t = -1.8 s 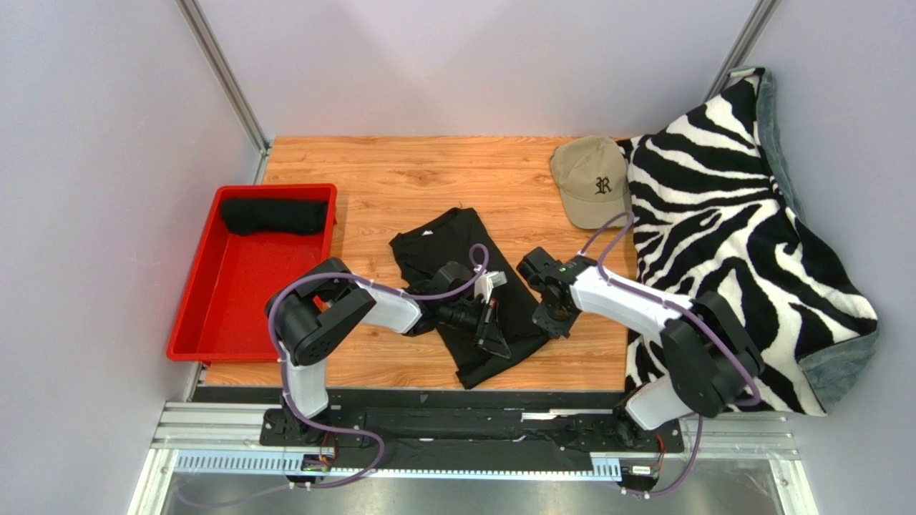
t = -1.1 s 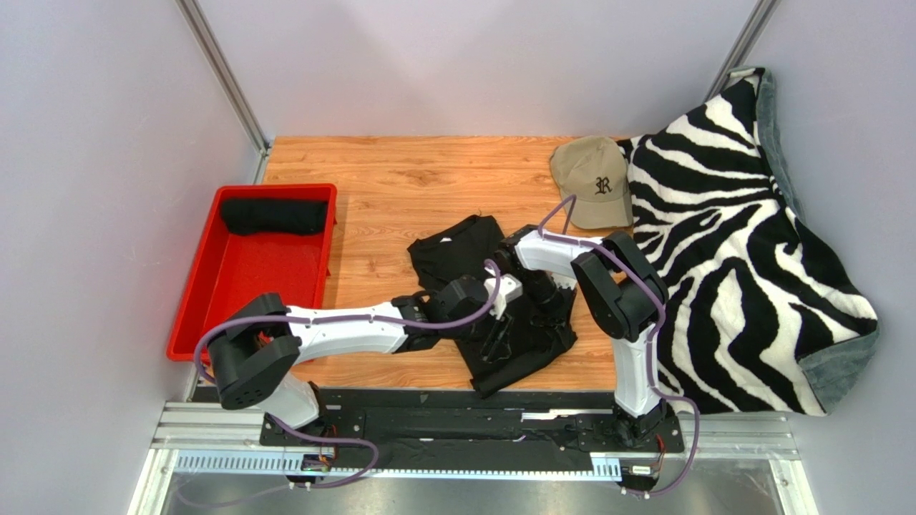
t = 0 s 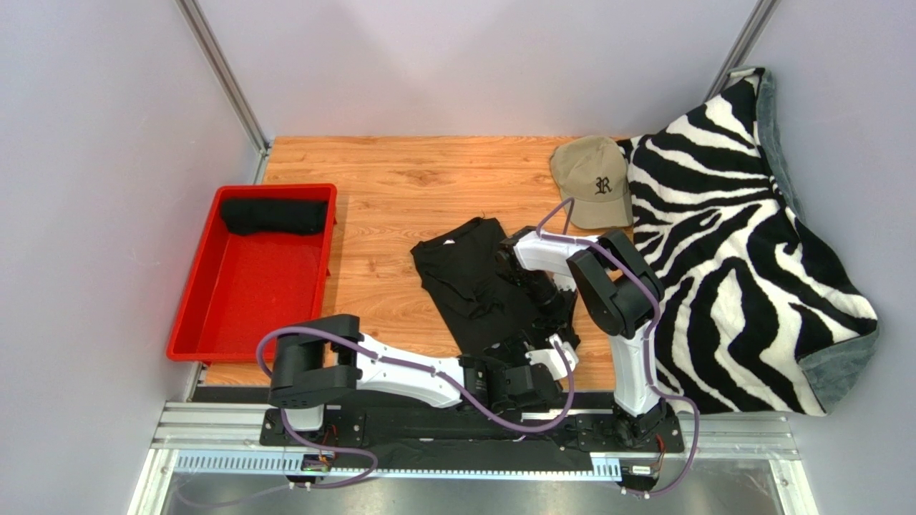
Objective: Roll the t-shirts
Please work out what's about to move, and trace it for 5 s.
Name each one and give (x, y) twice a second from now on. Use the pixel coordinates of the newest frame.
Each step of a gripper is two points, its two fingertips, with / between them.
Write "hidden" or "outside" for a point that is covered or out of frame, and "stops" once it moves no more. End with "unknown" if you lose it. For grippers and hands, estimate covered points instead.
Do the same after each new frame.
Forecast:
robot's left gripper: (512, 348)/(531, 379) (522, 364)/(522, 364) (517, 369)/(517, 369) (516, 369)/(516, 369) (511, 361)/(511, 361) (507, 365)/(507, 365) (506, 367)/(506, 367) (501, 360)/(506, 361) (501, 344)/(515, 359) (515, 351)/(528, 373) (513, 352)/(522, 370)
robot's right gripper: (567, 348)/(568, 348) (567, 348)/(568, 349) (543, 324)/(573, 334) (544, 307)/(575, 323) (558, 316)/(580, 331) (535, 340)/(548, 345) (547, 336)/(553, 339) (556, 340)/(561, 342) stops

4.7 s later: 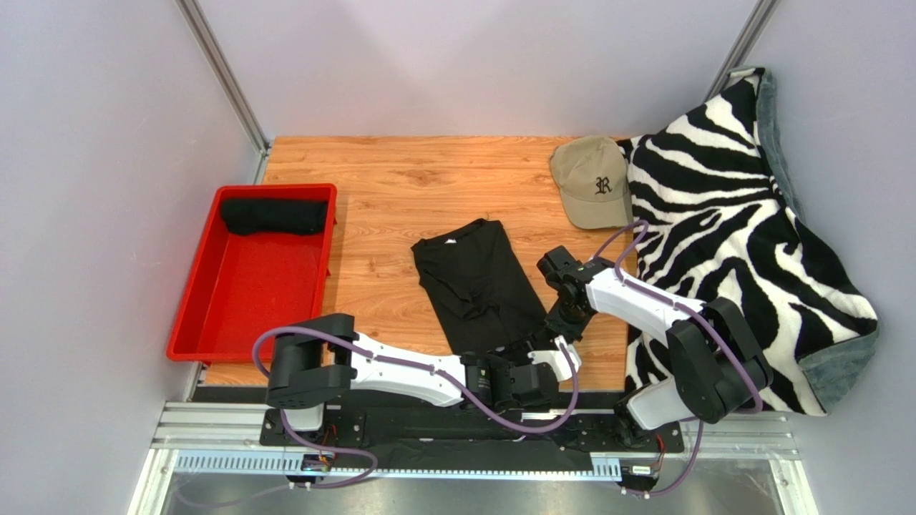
robot's left gripper: (513, 350)/(525, 372) (519, 362)/(519, 364) (512, 358)/(512, 358) (516, 359)/(516, 359) (521, 363)/(521, 363) (521, 363)/(521, 363) (521, 363)/(521, 363) (521, 364)/(521, 364) (521, 364)/(521, 364) (521, 364)/(521, 364) (511, 351)/(517, 355)
robot's right gripper: (555, 338)/(559, 341) (554, 338)/(559, 341) (553, 312)/(570, 324) (548, 331)/(566, 343) (545, 340)/(563, 353) (545, 335)/(564, 349) (544, 335)/(568, 356) (544, 333)/(567, 354) (545, 329)/(568, 351) (563, 345)/(567, 349) (569, 349)/(569, 349)

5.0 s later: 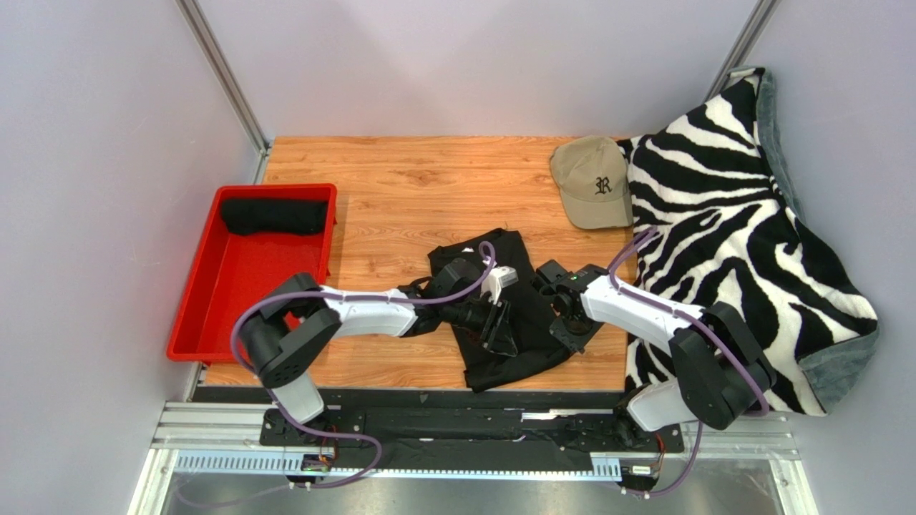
robot's left gripper: (510, 349)/(516, 354) (518, 361)/(531, 382) (514, 356)/(525, 384) (521, 366)/(522, 366) (521, 369)/(521, 369) (522, 366)/(522, 366) (521, 357)/(521, 357) (524, 364)/(524, 364) (526, 363)/(526, 363) (519, 357)/(525, 358) (517, 335)/(530, 350)
robot's right gripper: (569, 349)/(569, 349) (569, 348)/(569, 348) (569, 349)/(569, 349) (567, 347)/(570, 349) (555, 327)/(581, 345) (576, 294)/(609, 323) (563, 324)/(591, 349) (549, 327)/(571, 348) (554, 338)/(571, 354) (559, 342)/(563, 345) (560, 340)/(563, 343)

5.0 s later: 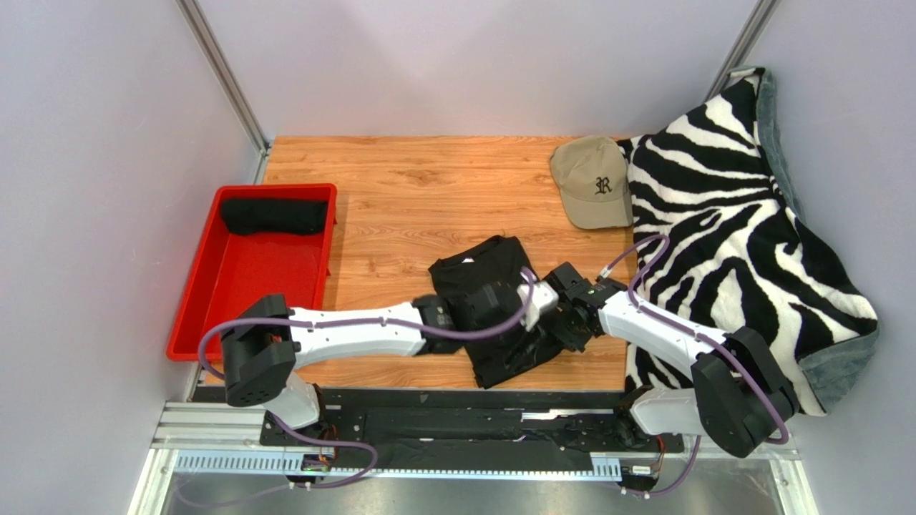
robot's left gripper: (519, 342)/(532, 359) (522, 345)/(536, 371) (523, 352)/(527, 362) (524, 358)/(524, 358) (522, 352)/(522, 352) (513, 351)/(513, 351) (510, 353)/(510, 353) (507, 353)/(510, 352) (498, 338)/(510, 345) (508, 348)/(524, 372) (514, 352)/(519, 364)
robot's right gripper: (560, 340)/(563, 343) (559, 340)/(563, 343) (557, 338)/(565, 345) (556, 318)/(586, 344) (560, 313)/(584, 336) (542, 321)/(569, 341) (540, 325)/(561, 342) (552, 331)/(552, 331) (562, 334)/(562, 334) stops

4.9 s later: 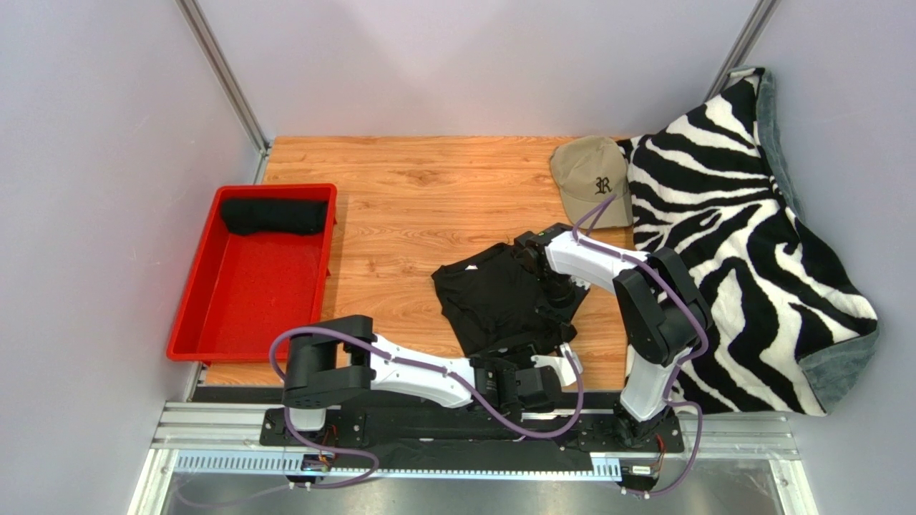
robot's left gripper: (512, 349)/(520, 369) (514, 363)/(514, 363) (510, 356)/(510, 356) (508, 357)/(508, 357) (511, 361)/(511, 361) (507, 359)/(510, 359) (496, 324)/(505, 328) (494, 333)/(509, 348) (518, 345)/(530, 365) (524, 352)/(535, 372) (519, 358)/(520, 358)
robot's right gripper: (562, 334)/(562, 335) (549, 317)/(576, 334) (564, 305)/(588, 329) (552, 325)/(572, 348) (545, 319)/(562, 339) (554, 330)/(554, 330) stops

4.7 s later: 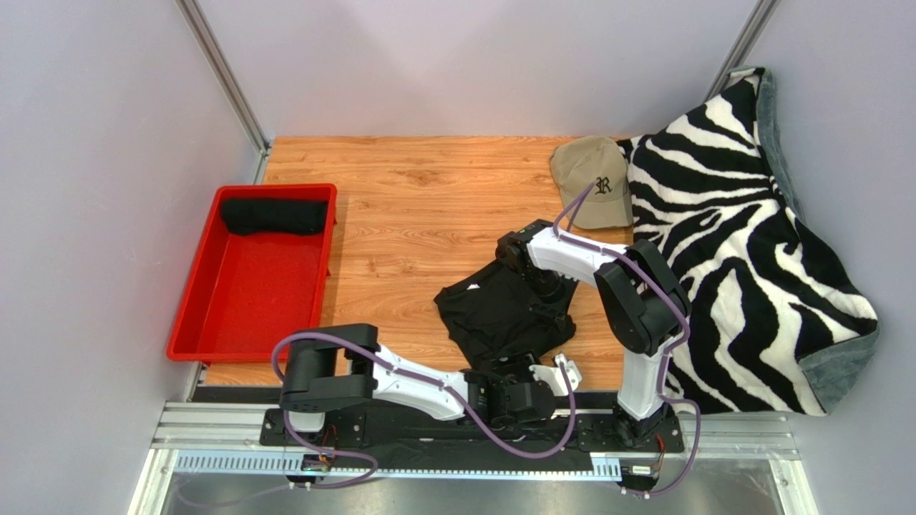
robot's left gripper: (518, 354)/(528, 373) (514, 356)/(514, 356) (509, 359)/(509, 359) (508, 356)/(508, 356) (507, 357)/(507, 357) (507, 357)/(508, 356) (493, 324)/(501, 329) (500, 337)/(514, 353) (512, 347)/(523, 369) (518, 361)/(518, 361) (508, 359)/(508, 359)
robot's right gripper: (561, 329)/(561, 329) (551, 327)/(577, 336) (544, 293)/(574, 315) (552, 312)/(579, 335) (535, 324)/(560, 344) (541, 329)/(544, 331) (549, 327)/(552, 328) (548, 324)/(552, 325) (550, 324)/(553, 324) (547, 324)/(555, 326) (537, 292)/(567, 307)

